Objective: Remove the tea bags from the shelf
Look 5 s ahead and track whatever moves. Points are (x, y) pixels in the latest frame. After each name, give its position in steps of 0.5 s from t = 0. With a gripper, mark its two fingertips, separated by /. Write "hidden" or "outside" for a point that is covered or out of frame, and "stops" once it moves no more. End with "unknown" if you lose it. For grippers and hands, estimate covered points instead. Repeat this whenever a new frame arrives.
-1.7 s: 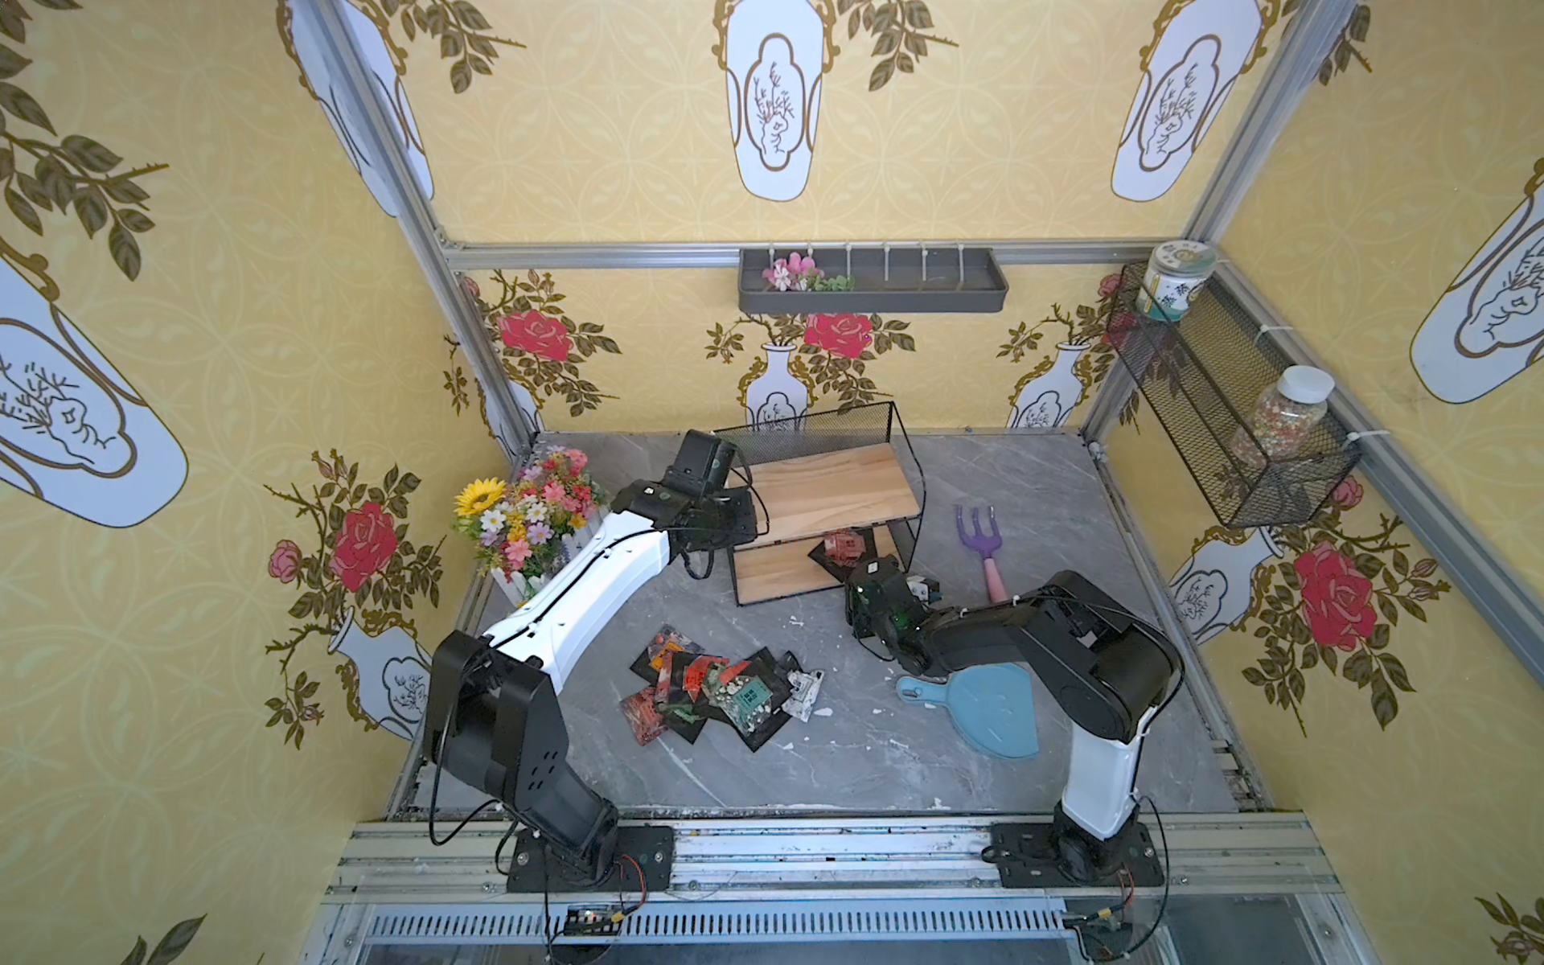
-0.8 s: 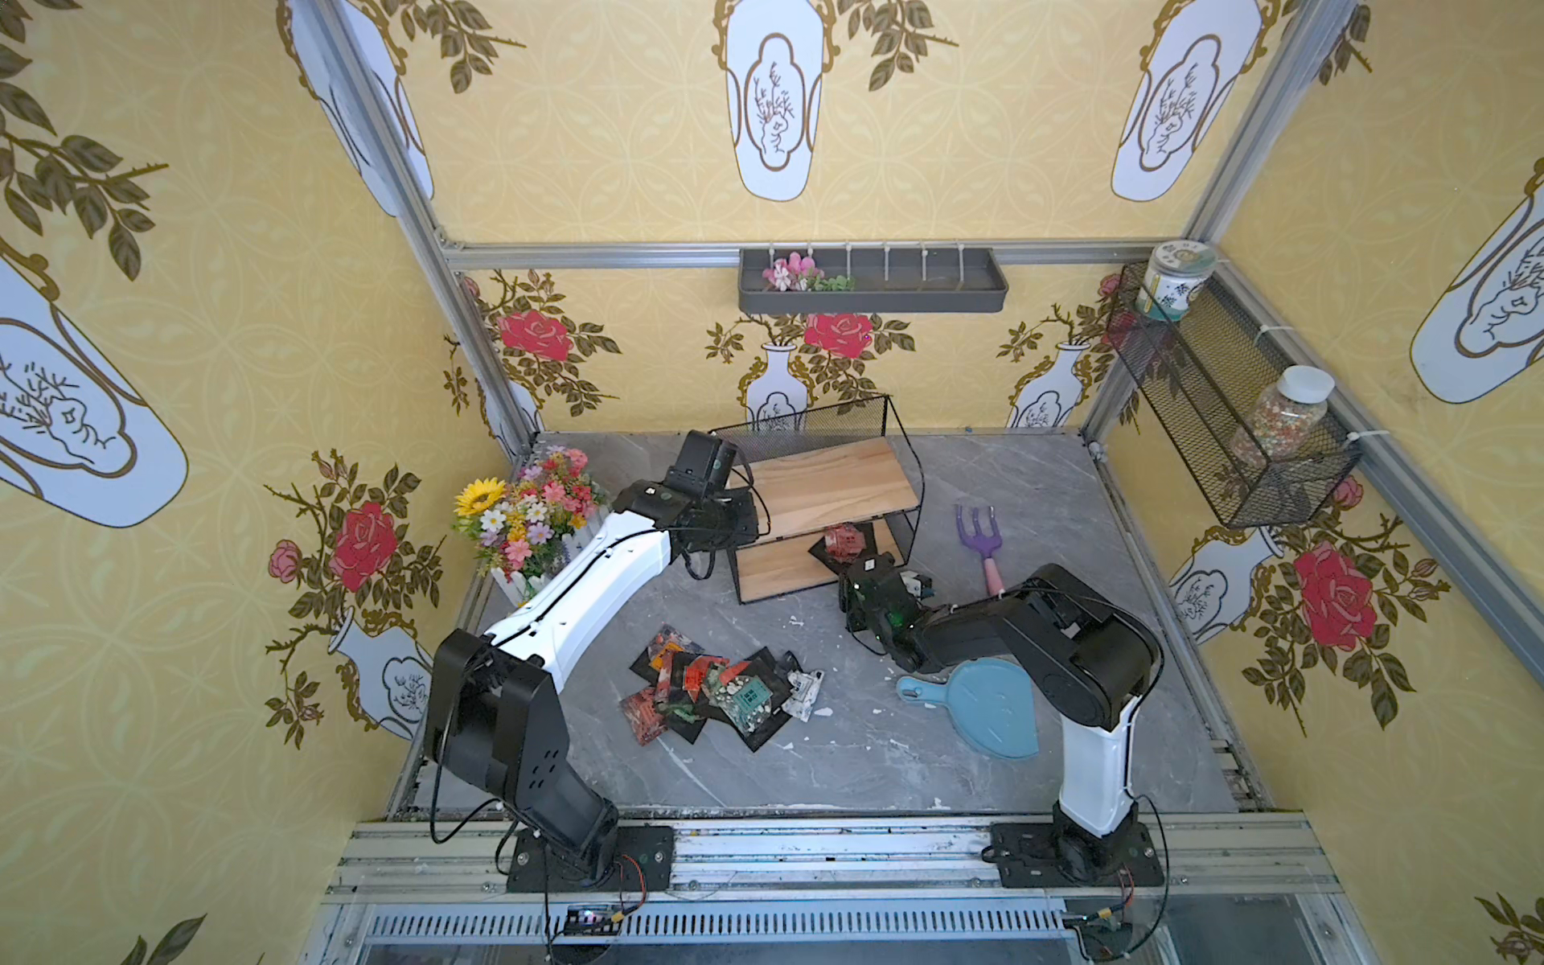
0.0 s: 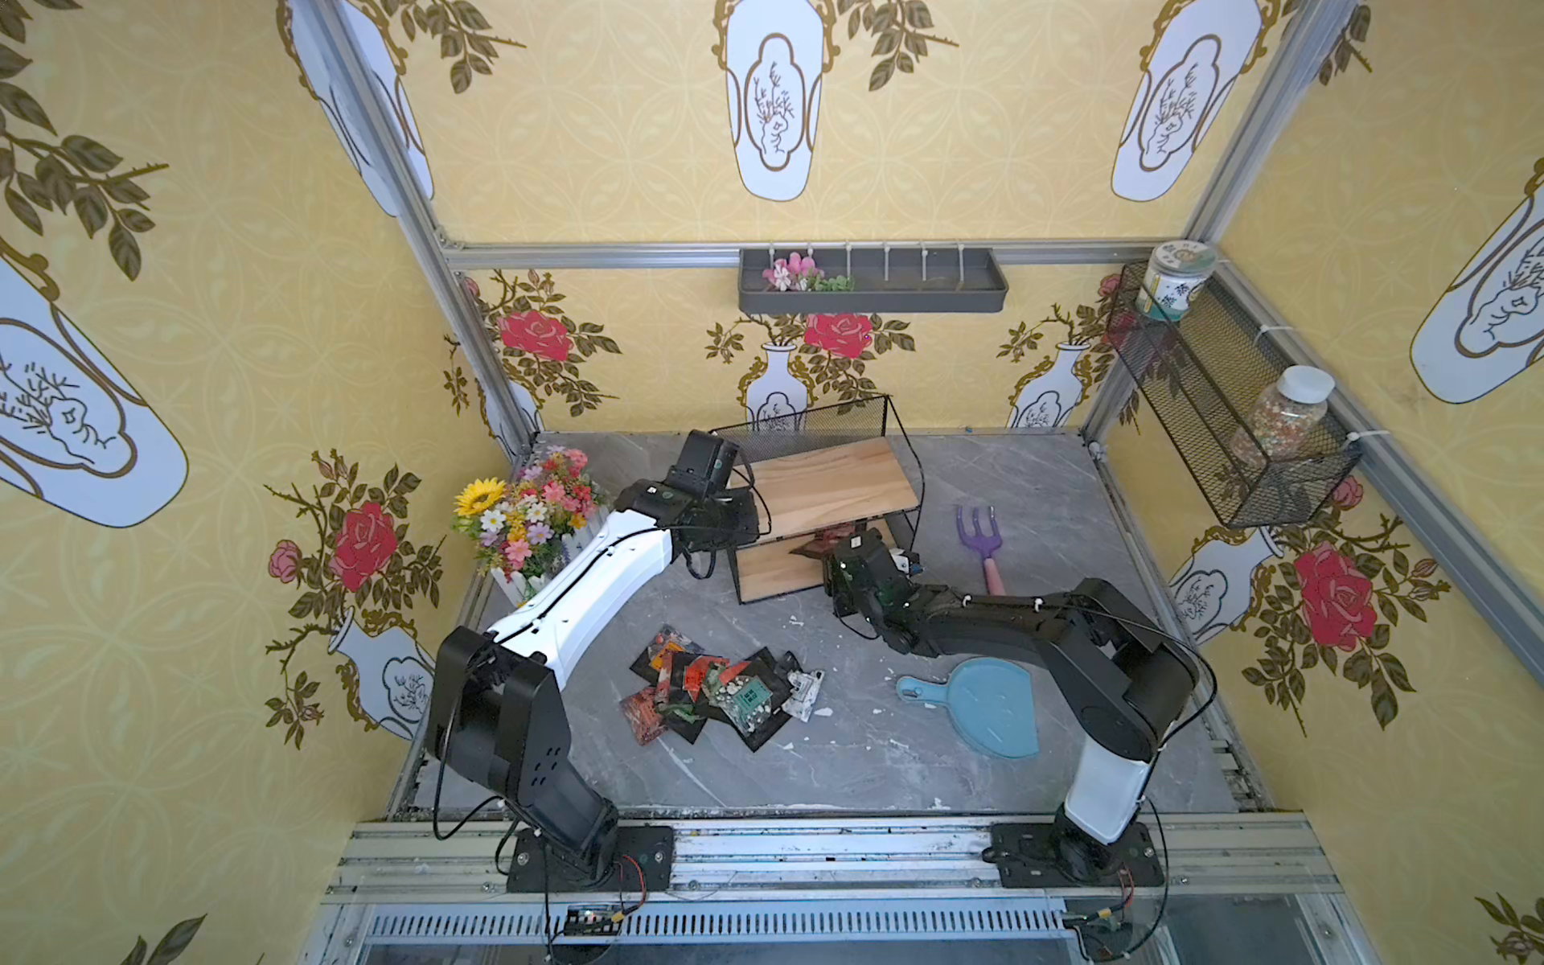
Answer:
red and black tea bag: (820, 548) (787, 581) (753, 614) (736, 649) (741, 673) stops
right gripper: (830, 557)/(839, 550) (799, 591)/(806, 583) (769, 624)/(773, 615) (755, 662)/(758, 649) (788, 662)/(792, 646) (828, 606)/(838, 592) (835, 565)/(851, 552) (839, 539)/(858, 525) stops

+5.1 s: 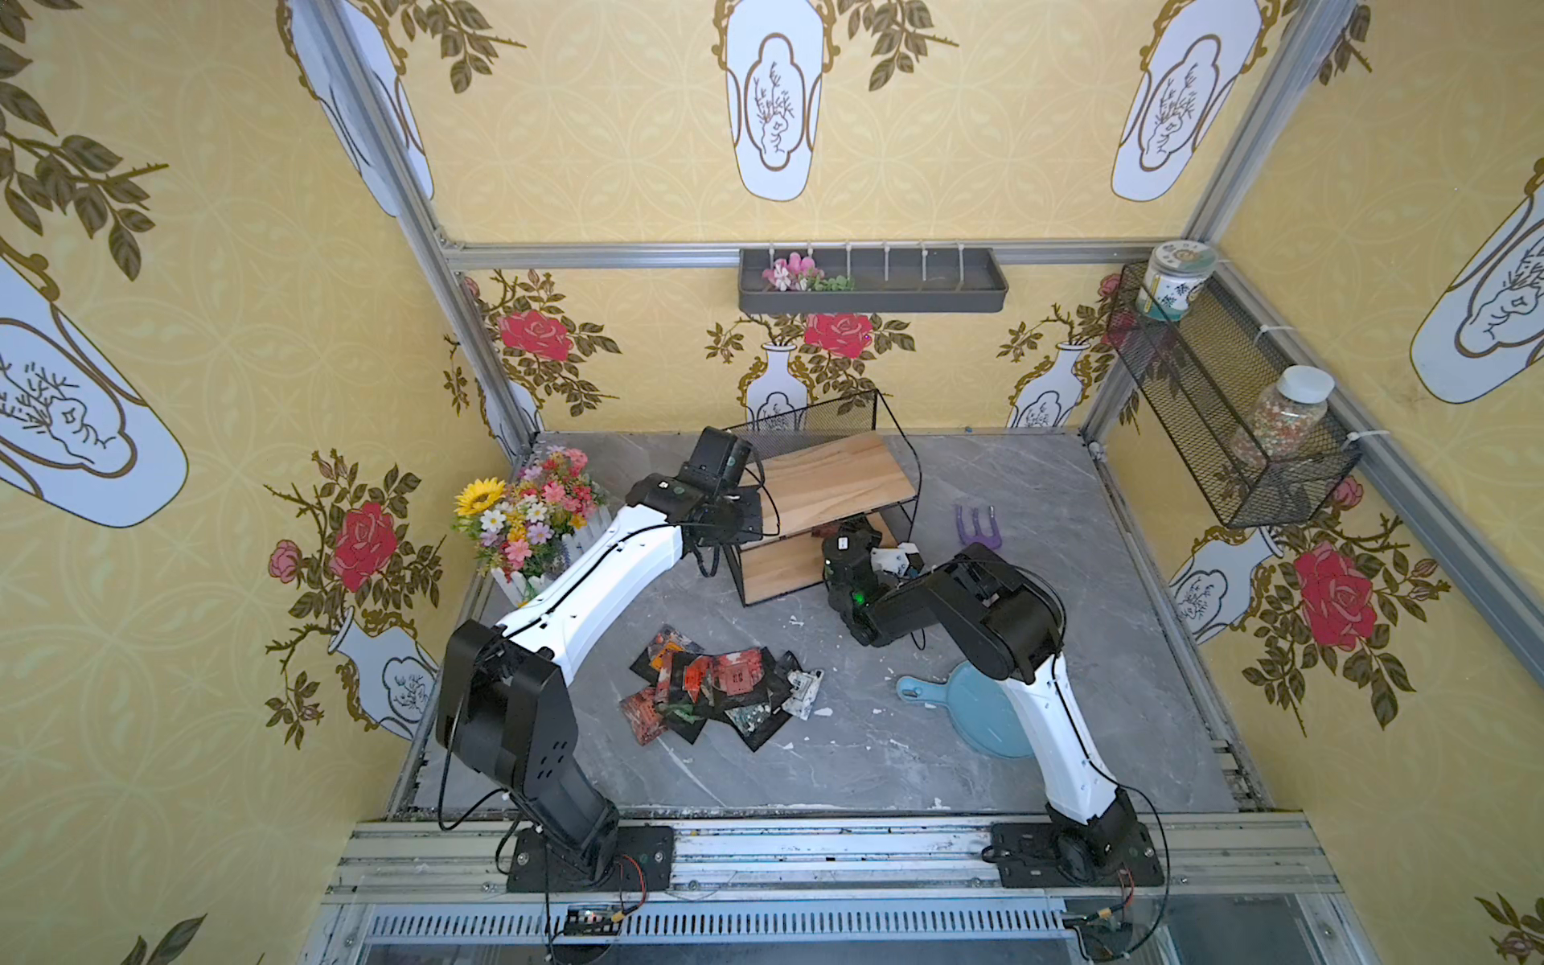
right gripper: (835, 536)/(859, 521) (831, 542)/(855, 526) (829, 548)/(853, 530) (842, 544)/(865, 528) (876, 552)/(898, 536) (861, 545)/(881, 526) (856, 543)/(868, 528) (856, 546)/(866, 534) (854, 555)/(863, 543) (848, 559)/(858, 549) (845, 562)/(855, 553)

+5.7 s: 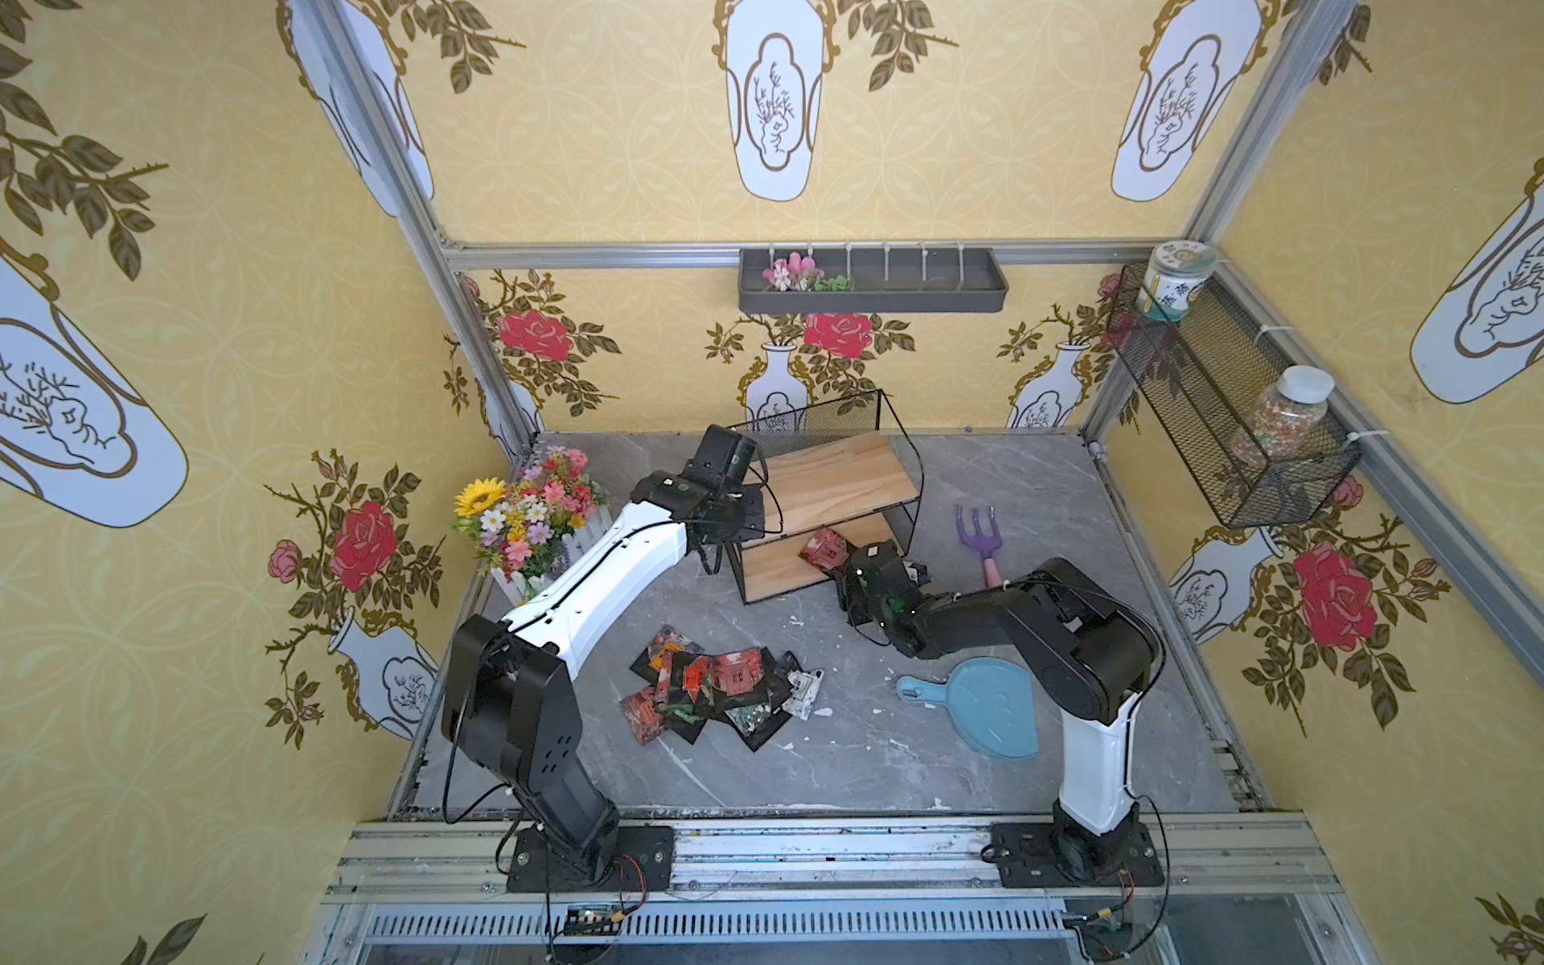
red and black tea bag: (827, 550) (829, 550) (814, 595) (760, 678) (766, 684) stops
left gripper: (755, 524)/(755, 507) (755, 524)/(755, 507) (755, 524)/(755, 507) (755, 523)/(755, 506) (753, 520)/(750, 500) (751, 517)/(746, 493) (719, 562)/(685, 545) (679, 579)/(621, 575) (643, 575)/(568, 591) (617, 592)/(548, 619) (610, 574)/(543, 603)
right gripper: (842, 567)/(852, 557) (844, 565)/(853, 556) (836, 613)/(843, 603) (793, 680)/(803, 665) (847, 641)/(862, 614) (902, 601)/(921, 564) (964, 579)/(977, 530) (978, 566)/(1023, 542) (975, 553)/(1065, 560) (989, 572)/(1078, 577) (1003, 588)/(1083, 589)

